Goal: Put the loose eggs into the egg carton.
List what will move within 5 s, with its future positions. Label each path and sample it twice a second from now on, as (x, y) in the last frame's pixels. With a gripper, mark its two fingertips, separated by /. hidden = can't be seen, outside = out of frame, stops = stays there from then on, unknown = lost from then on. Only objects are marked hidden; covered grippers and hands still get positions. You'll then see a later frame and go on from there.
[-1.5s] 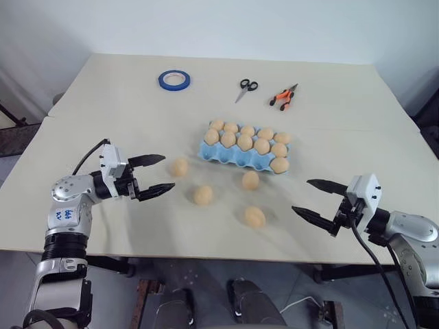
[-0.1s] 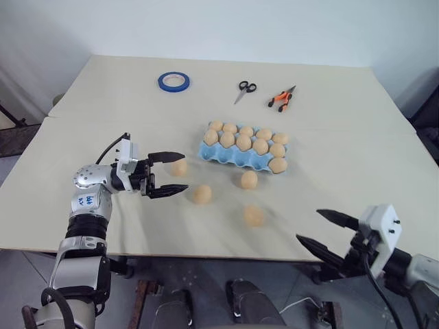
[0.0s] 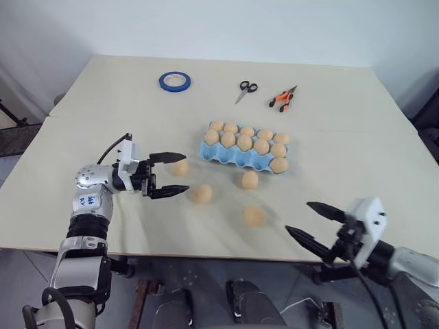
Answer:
brown egg: (254, 217) (256, 202) (258, 187) (261, 151) (264, 154) (261, 159) stops
left gripper: (187, 156)/(190, 186) (188, 158)/(191, 189) (189, 161)/(192, 192) (189, 160)/(192, 191) (186, 156)/(191, 186) (186, 153)/(191, 184) (185, 150)/(191, 181) (180, 153)/(186, 183) (170, 162)/(176, 191) (165, 167)/(171, 195) (163, 171)/(170, 199)
right gripper: (306, 203)/(285, 225) (290, 191)/(271, 209) (274, 180)/(258, 193) (268, 146)/(252, 158) (271, 144)/(255, 158) (273, 145)/(254, 166) (289, 166)/(270, 190) (295, 189)/(275, 211) (265, 177)/(243, 192) (261, 176)/(240, 187) (258, 175)/(239, 182)

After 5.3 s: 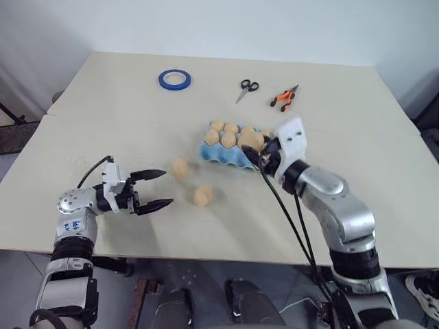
brown egg: (252, 142) (246, 151) (244, 156) (244, 158) (244, 158) (244, 158) (245, 159) (247, 159) stops
brown egg: (203, 195) (203, 195) (203, 195) (203, 195) (203, 195) (204, 196) (205, 198) (217, 191) (241, 149) (233, 156) (233, 157)
left gripper: (167, 172)/(174, 199) (176, 167)/(184, 195) (174, 167)/(182, 195) (163, 163)/(176, 188) (154, 175)/(174, 198) (171, 185)/(193, 207) (202, 186)/(222, 208) (213, 182)/(227, 193) (237, 142)/(252, 149) (232, 134)/(253, 147) (199, 151)/(221, 166)
right gripper: (262, 136)/(241, 145) (254, 145)/(235, 152) (252, 137)/(231, 153) (266, 150)/(251, 175) (279, 175)/(272, 204) (280, 183)/(275, 214) (279, 183)/(272, 214) (281, 180)/(271, 210) (282, 176)/(271, 206) (296, 178)/(279, 203) (295, 176)/(278, 201)

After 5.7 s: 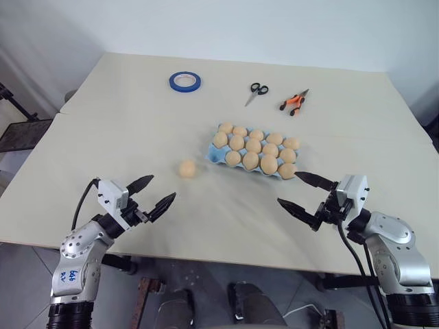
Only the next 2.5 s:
brown egg: (186, 168) (185, 167) (184, 165) (196, 159) (215, 139) (216, 151)
left gripper: (154, 175)/(176, 193) (162, 168)/(181, 183) (175, 160)/(191, 171) (191, 153)/(206, 162) (211, 126)/(228, 139) (213, 130)/(230, 147)

